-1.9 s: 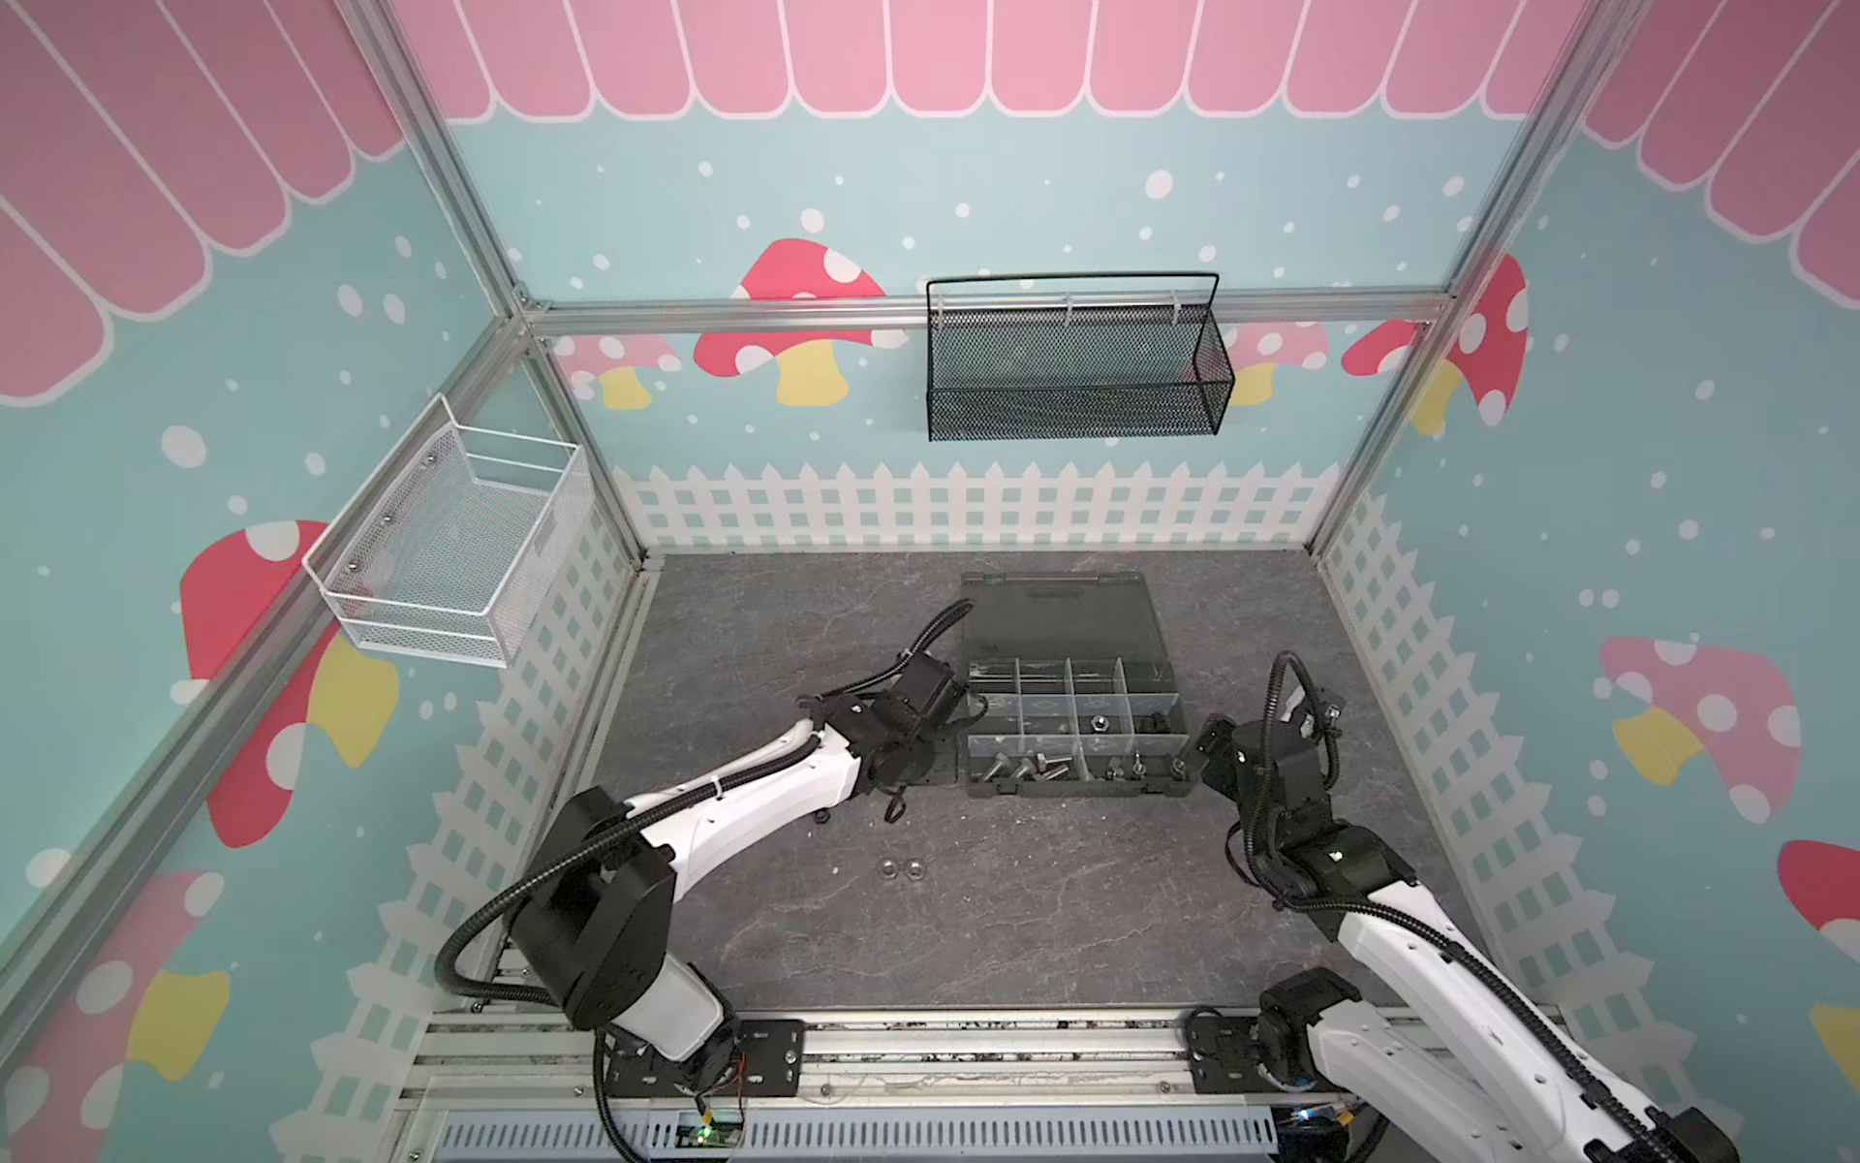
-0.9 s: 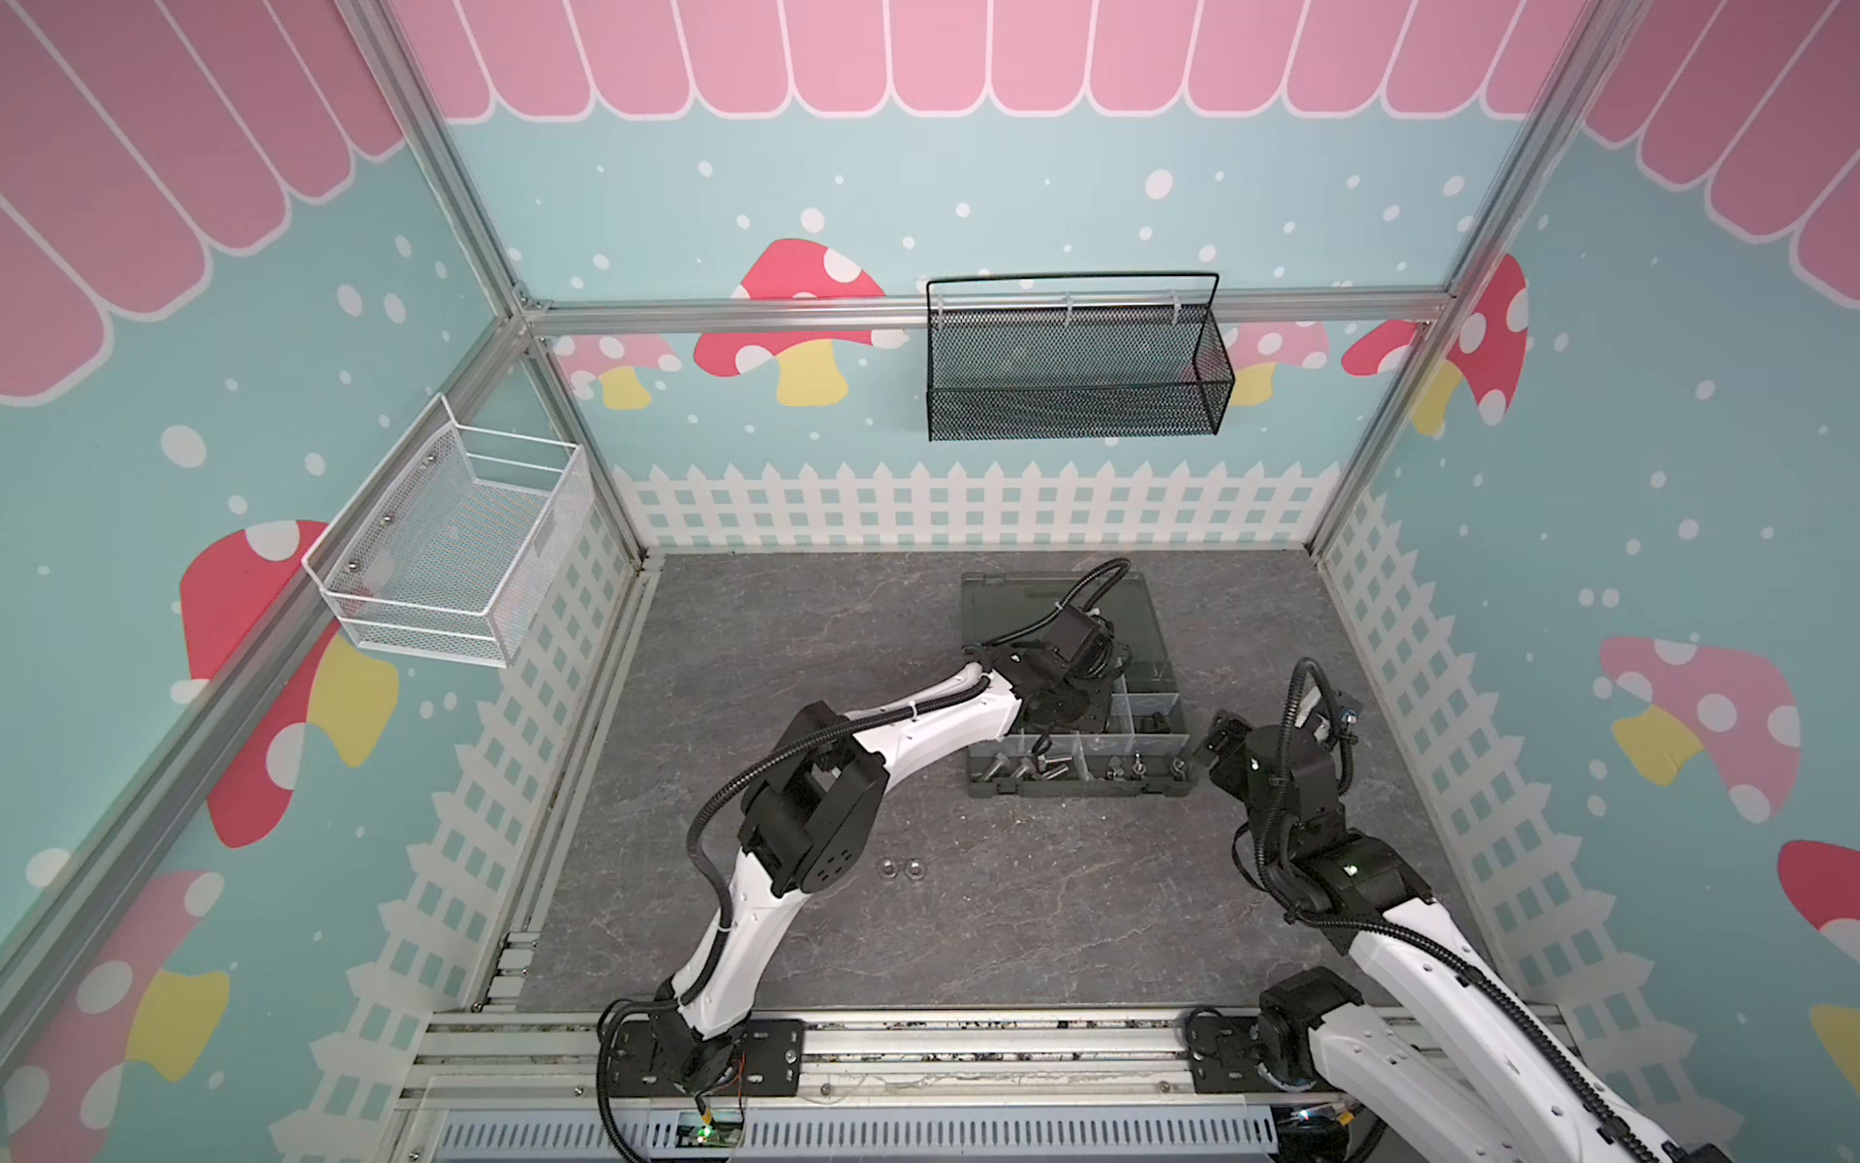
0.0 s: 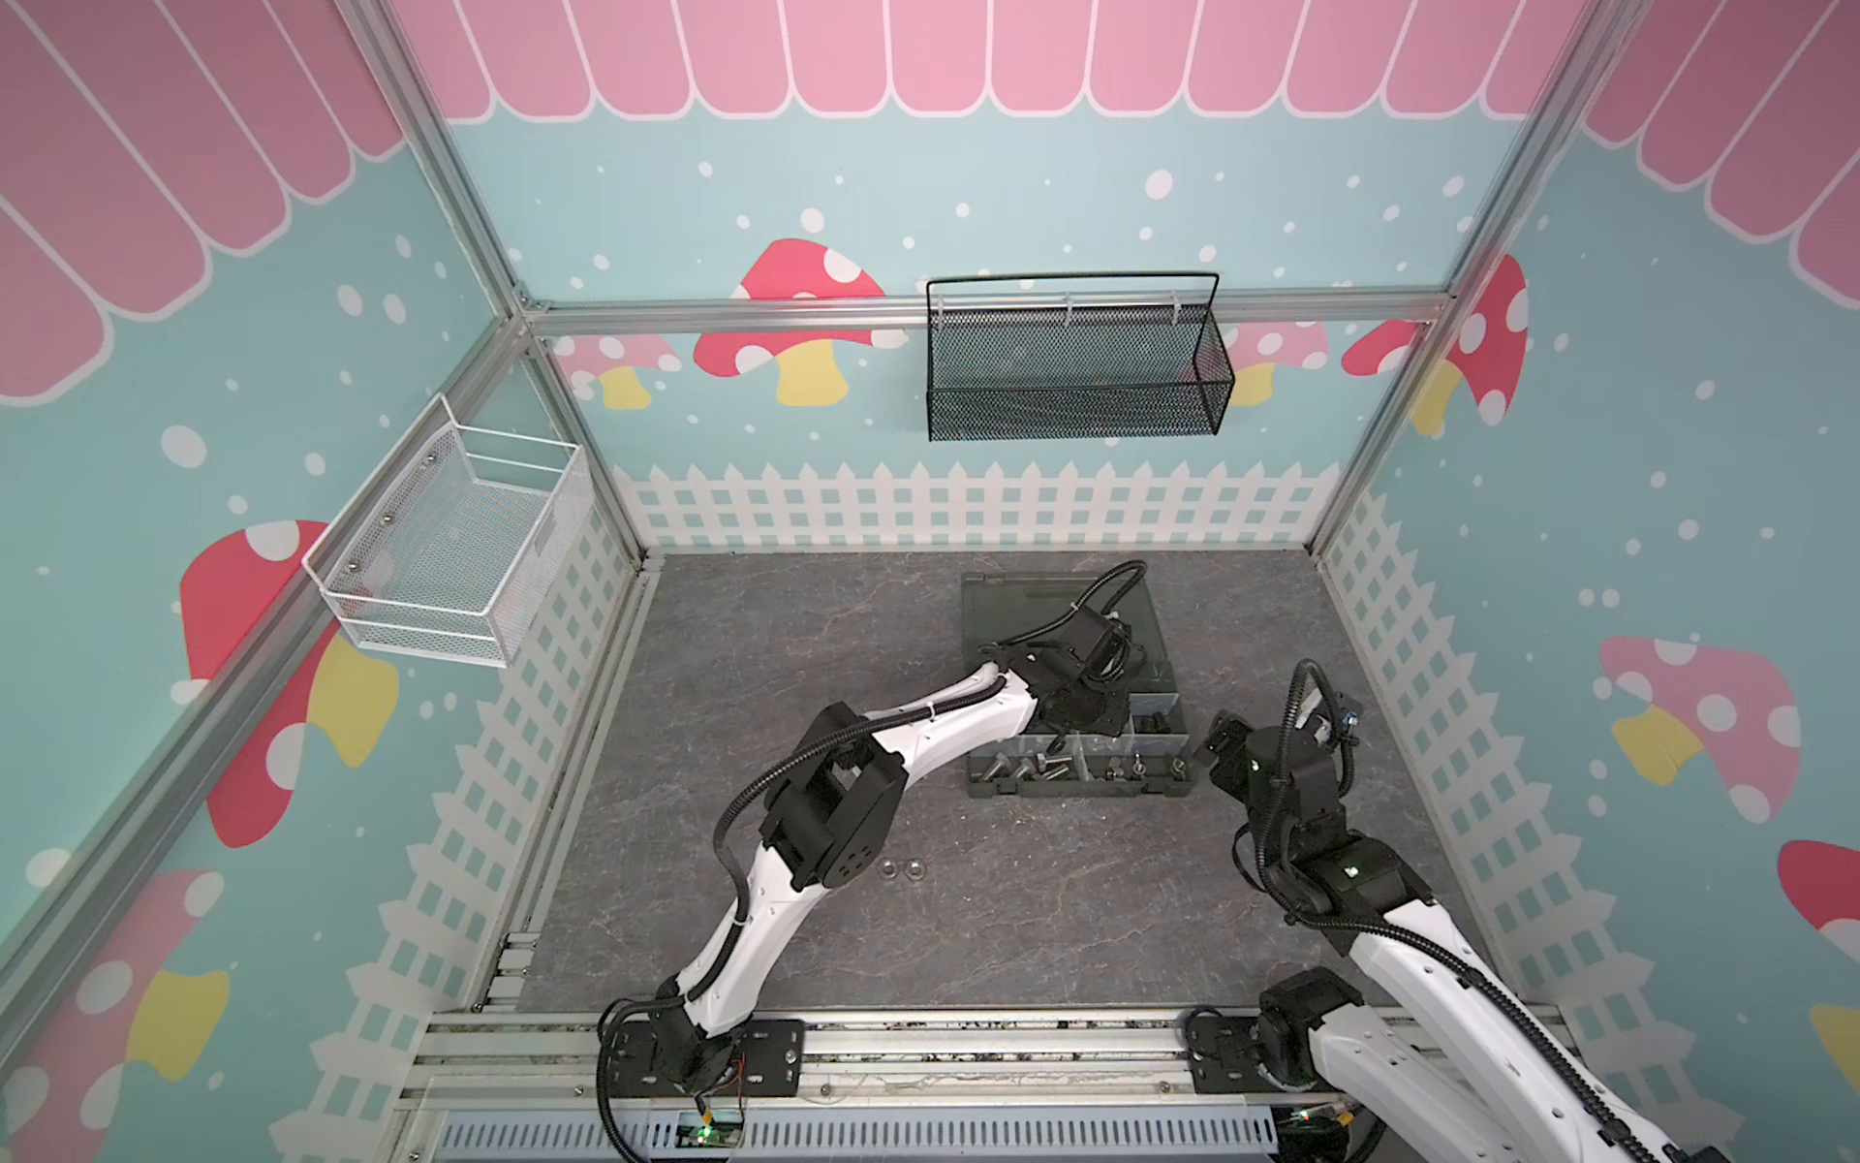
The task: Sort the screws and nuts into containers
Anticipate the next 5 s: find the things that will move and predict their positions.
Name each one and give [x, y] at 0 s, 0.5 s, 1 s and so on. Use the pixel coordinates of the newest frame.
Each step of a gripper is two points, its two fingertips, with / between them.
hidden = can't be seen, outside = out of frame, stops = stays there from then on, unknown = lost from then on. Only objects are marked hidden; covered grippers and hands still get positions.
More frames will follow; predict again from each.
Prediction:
robot's left gripper: [1103, 711]/[1128, 716] [1066, 662]/[1102, 669] [914, 698]/[993, 707] [827, 770]/[903, 768] [837, 842]/[890, 840] [852, 869]/[900, 870] [859, 875]/[899, 877] [865, 875]/[890, 876] [870, 873]/[890, 874] [874, 862]/[890, 863] [934, 759]/[950, 760]

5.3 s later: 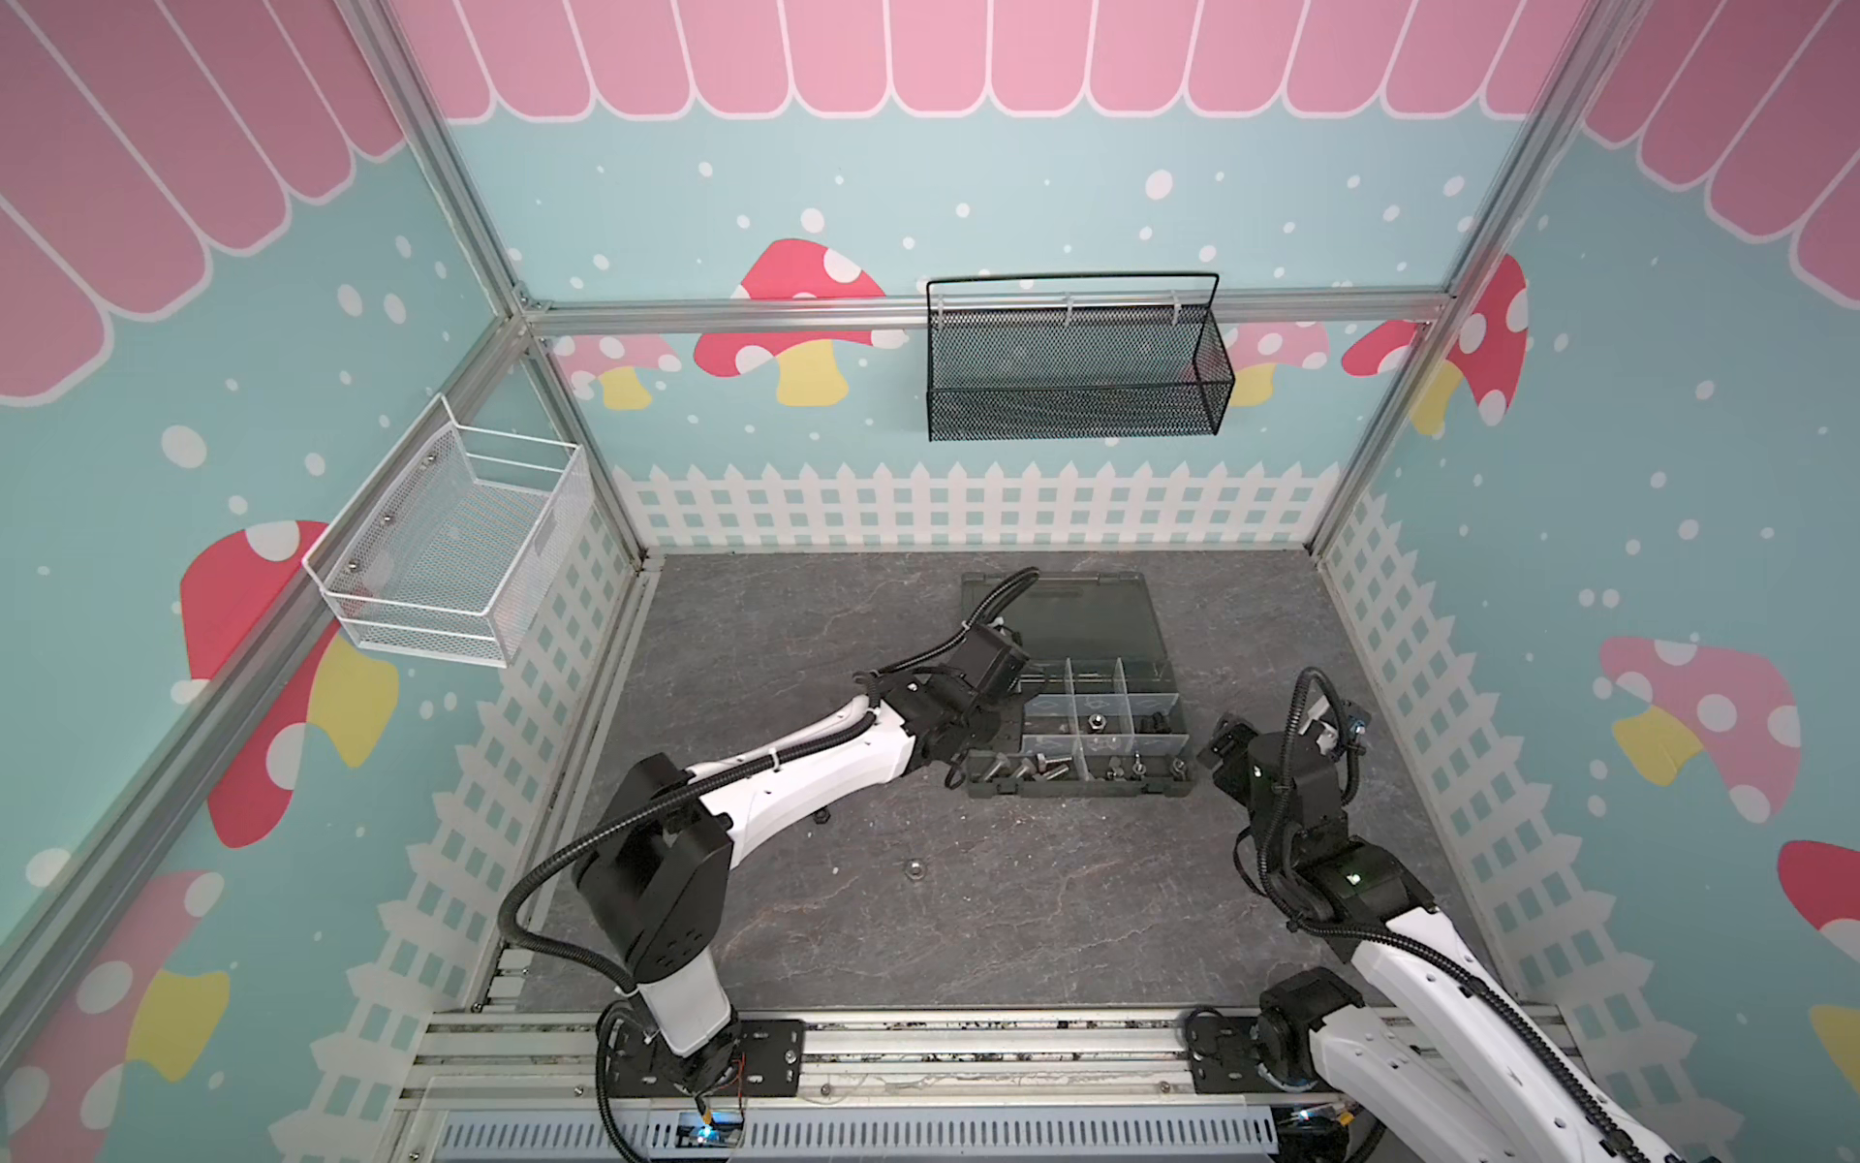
robot's left gripper: [996, 717]/[1011, 718] [1087, 699]/[1102, 702] [1111, 707]/[1126, 710] [1108, 708]/[1131, 713] [1107, 703]/[1132, 708] [1045, 683]/[1080, 689] [910, 792]/[964, 799] [887, 854]/[935, 856] [882, 873]/[929, 876] stops

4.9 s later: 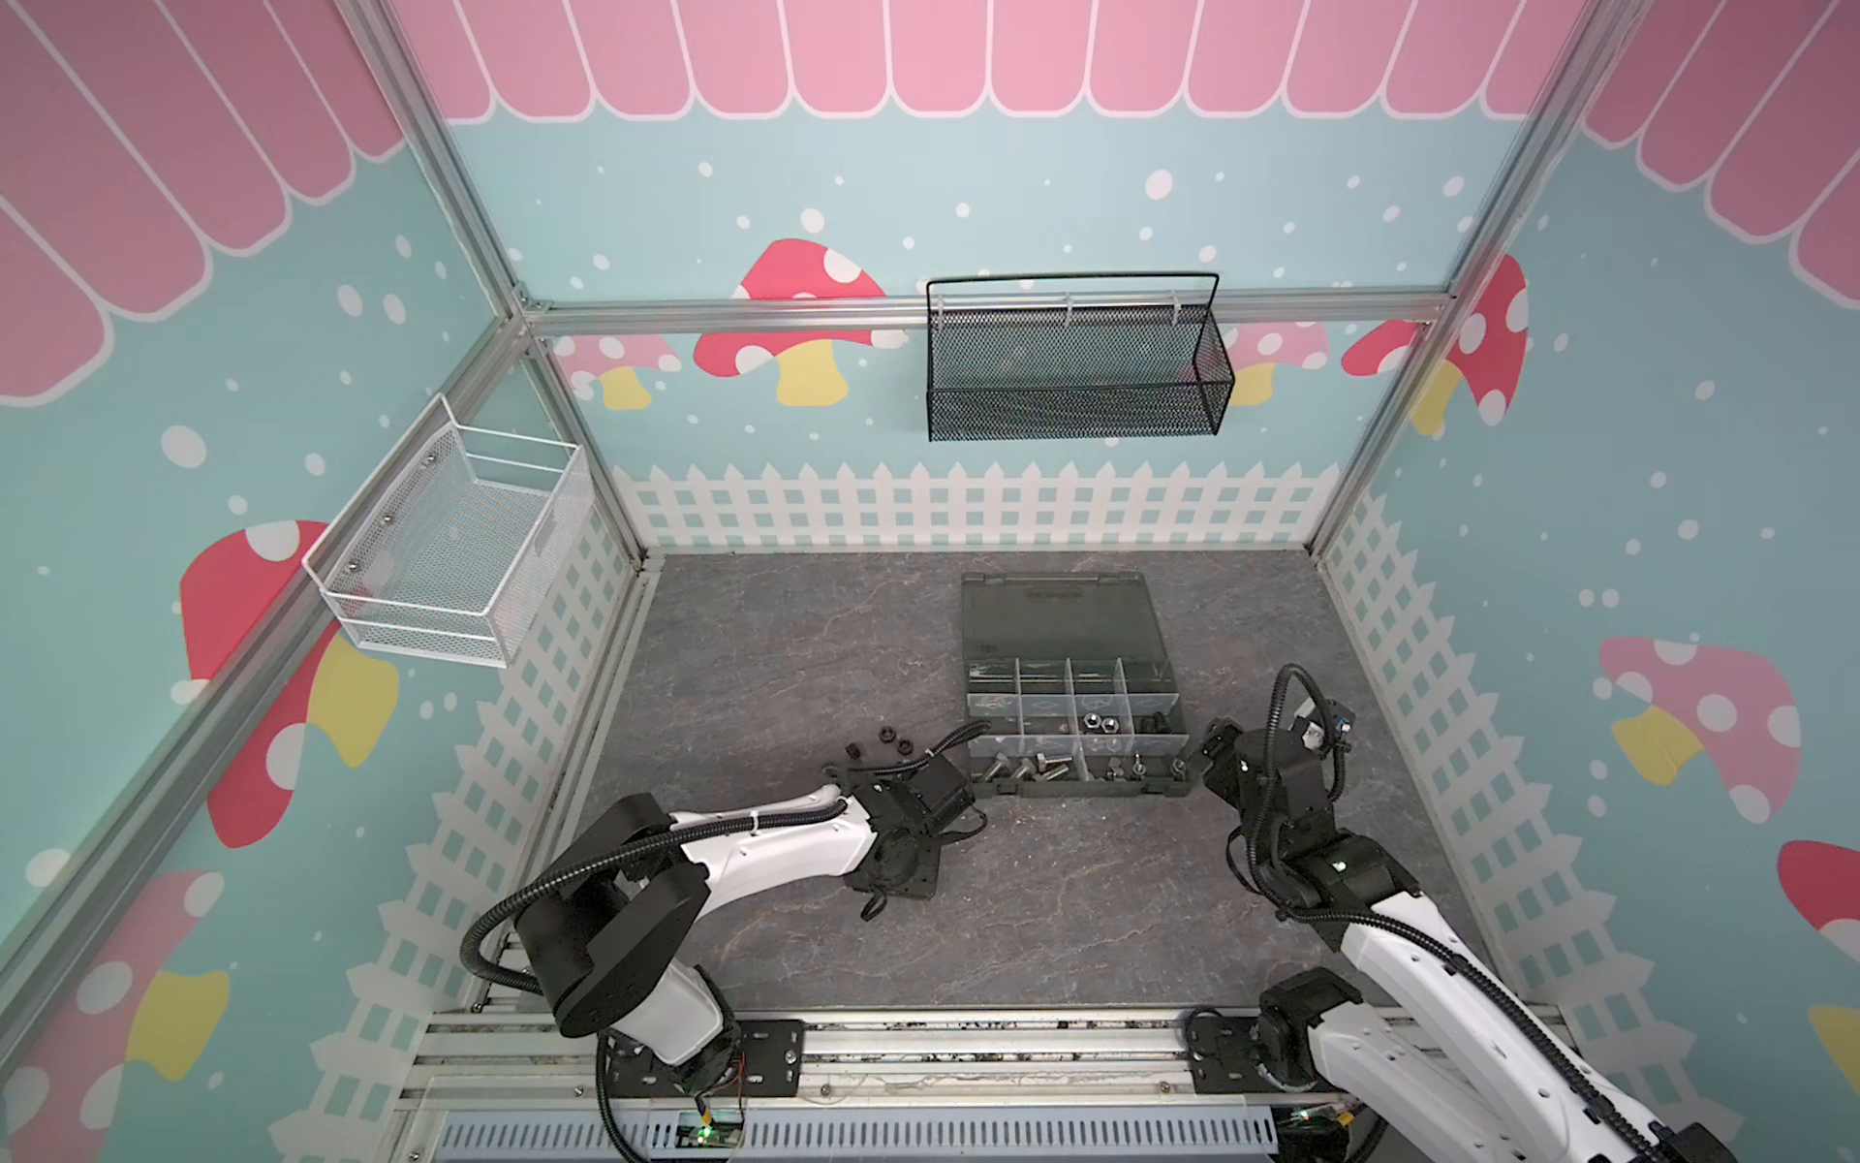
robot's left gripper: [884, 876]/[919, 881] [888, 874]/[920, 880] [901, 873]/[920, 876] [903, 872]/[919, 875] [905, 856]/[920, 859] [927, 806]/[943, 810] [999, 725]/[1014, 729] [1080, 690]/[1094, 694] [1095, 709]/[1112, 713] [1094, 704]/[1117, 711] [1079, 696]/[1107, 703]

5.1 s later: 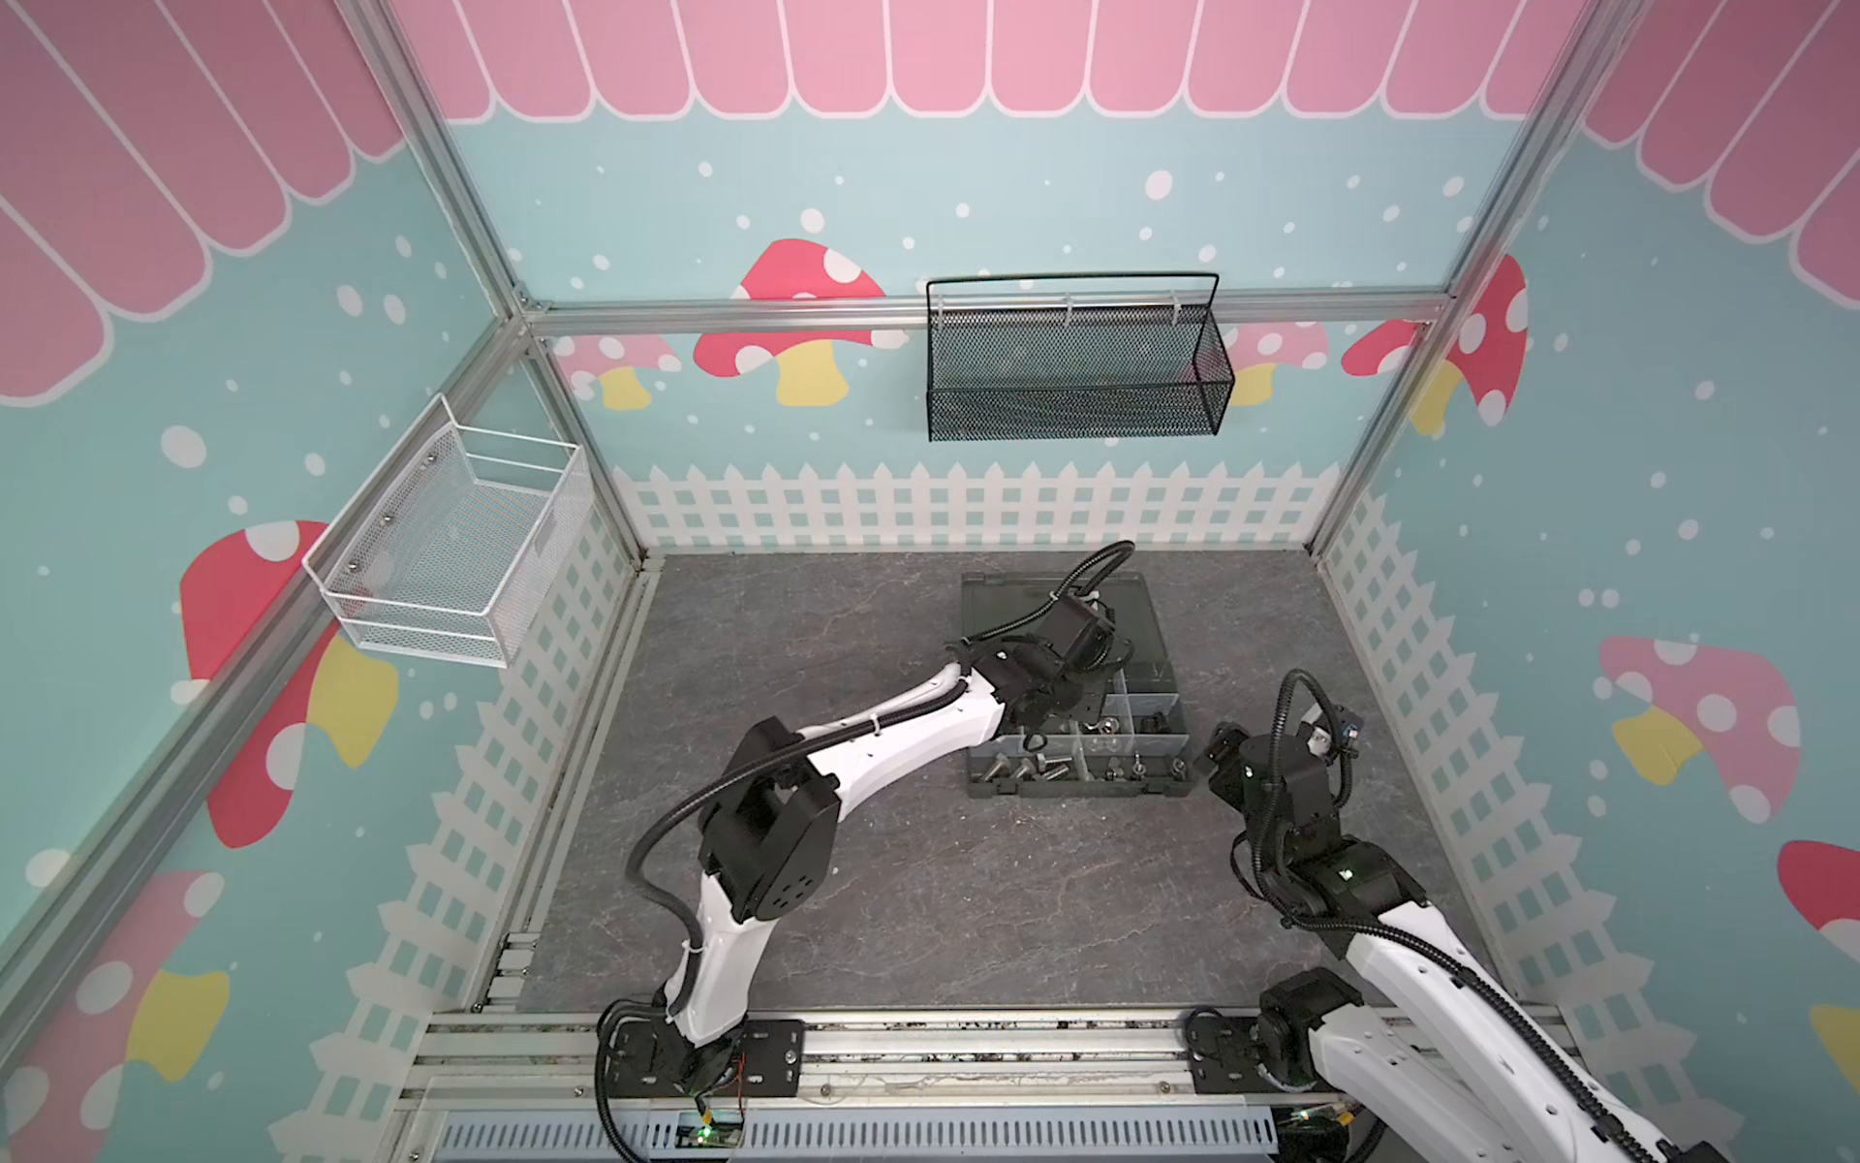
robot's left gripper: [1066, 680]/[1099, 688] [902, 692]/[959, 690] [829, 732]/[872, 722] [834, 757]/[868, 750] [834, 754]/[862, 746] [846, 750]/[855, 748] [852, 725]/[858, 723] [938, 688]/[944, 687] [1035, 687]/[1042, 688] [1042, 696]/[1057, 697] [1036, 695]/[1061, 697]

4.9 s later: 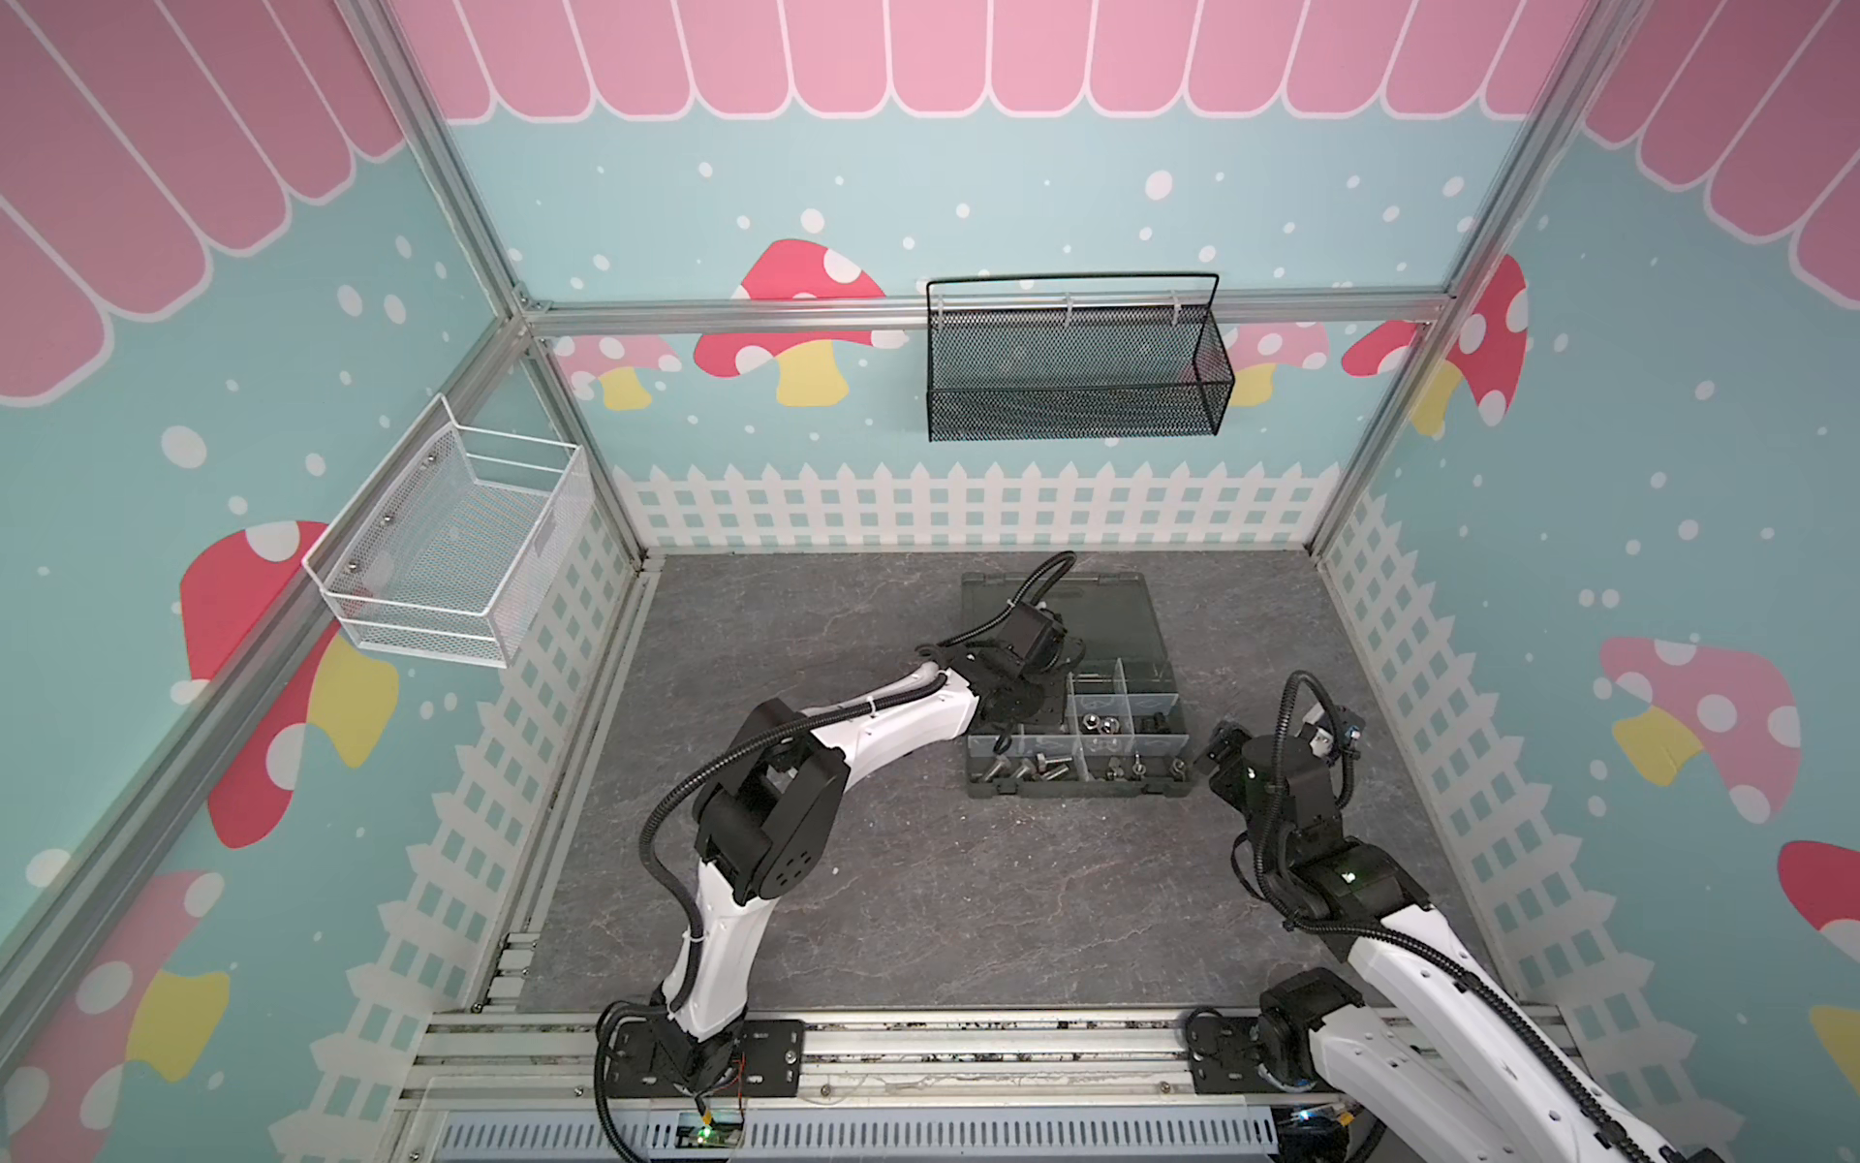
robot's left gripper: [1039, 700]/[1059, 701] [992, 661]/[1043, 664] [872, 703]/[918, 699] [860, 733]/[897, 731] [862, 733]/[896, 730] [869, 735]/[891, 733] [871, 741]/[883, 740] [880, 715]/[893, 714] [941, 690]/[954, 689] [1018, 670]/[1030, 670] [1045, 678]/[1057, 678]
robot's right gripper: [1222, 726]/[1284, 772] [1221, 727]/[1284, 772] [1219, 727]/[1281, 773] [1217, 727]/[1280, 773] [1217, 727]/[1280, 772] [1215, 727]/[1278, 772] [1214, 727]/[1276, 772] [1206, 726]/[1273, 765] [1185, 723]/[1257, 751] stops

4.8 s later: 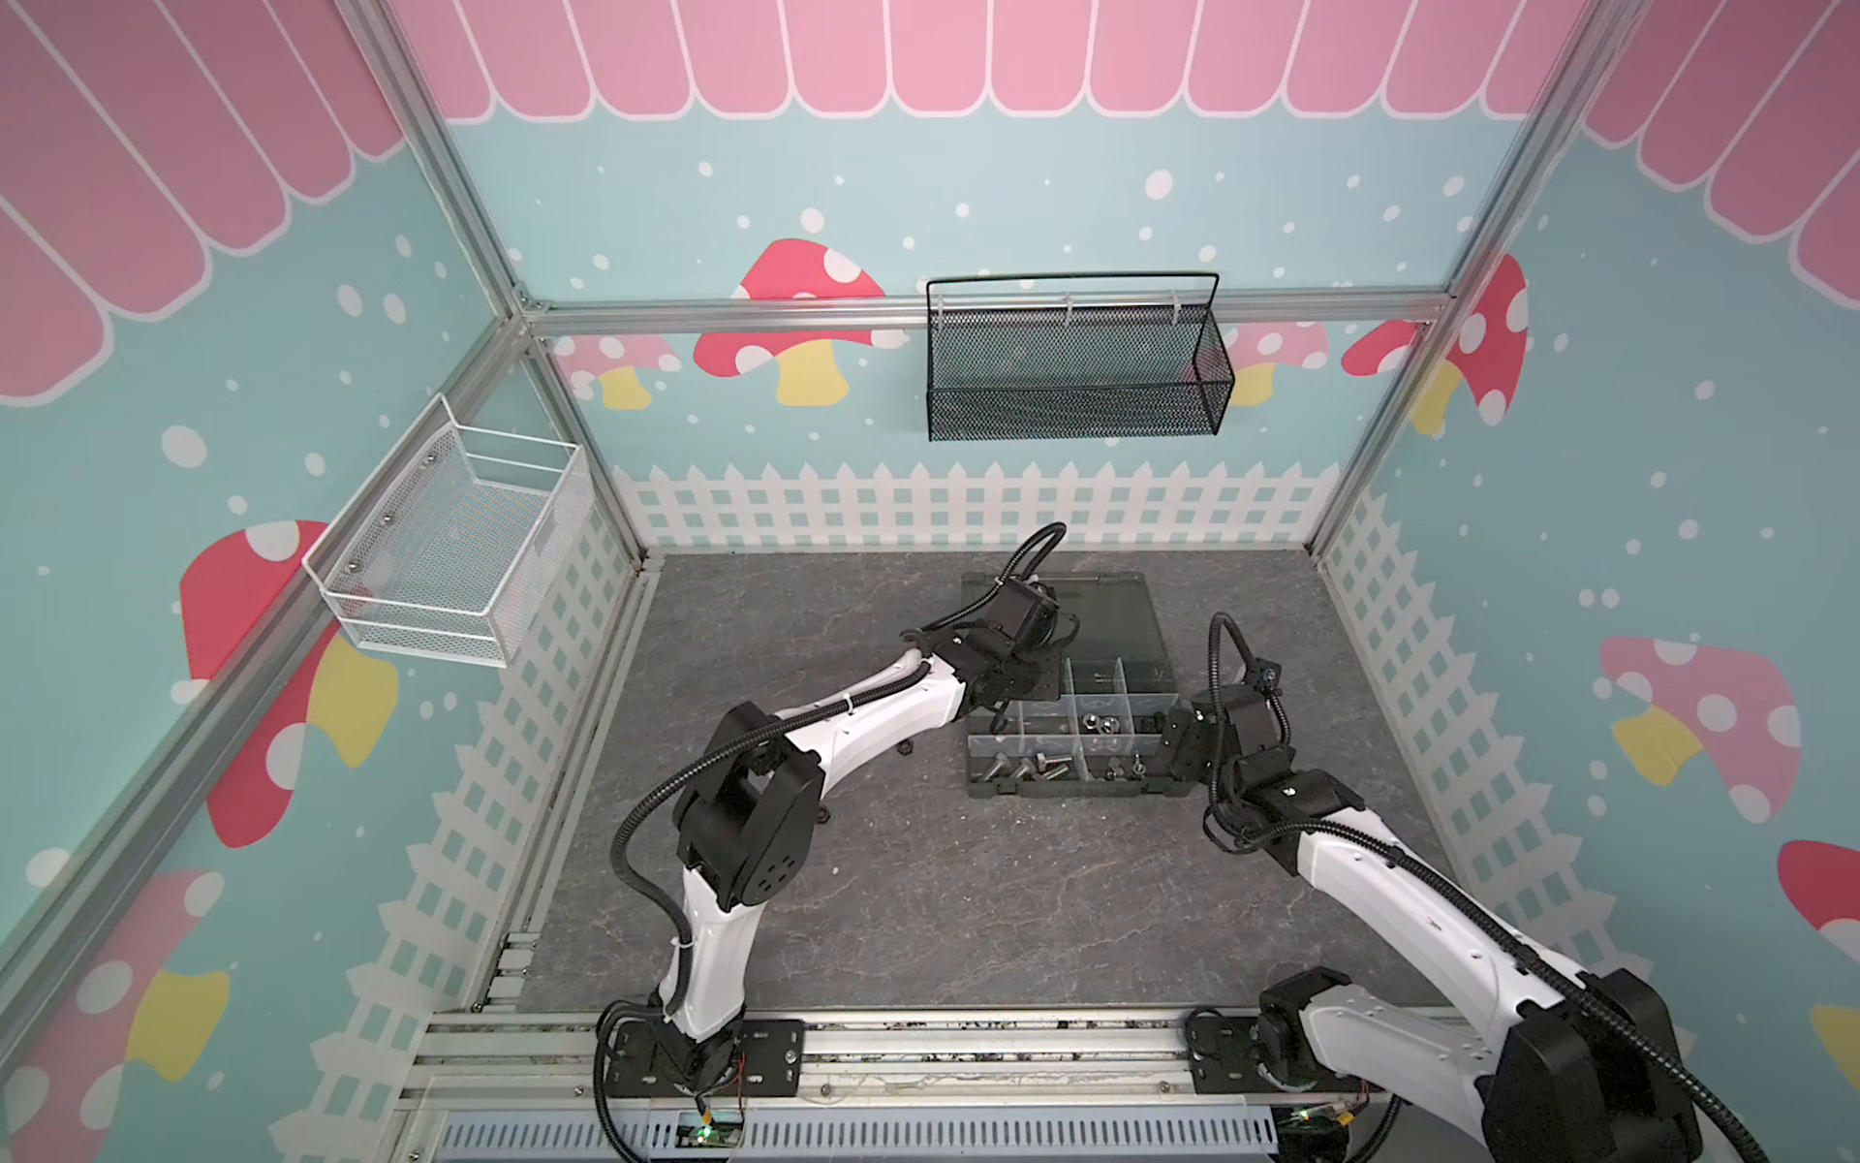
robot's left gripper: [1040, 672]/[1052, 673] [1047, 688]/[1059, 689] [1035, 704]/[1063, 706] [1026, 672]/[1061, 674] [931, 677]/[997, 679] [836, 731]/[909, 722] [832, 750]/[901, 741] [857, 762]/[912, 757] [877, 756]/[916, 753] [887, 747]/[914, 746] [893, 746]/[906, 745]

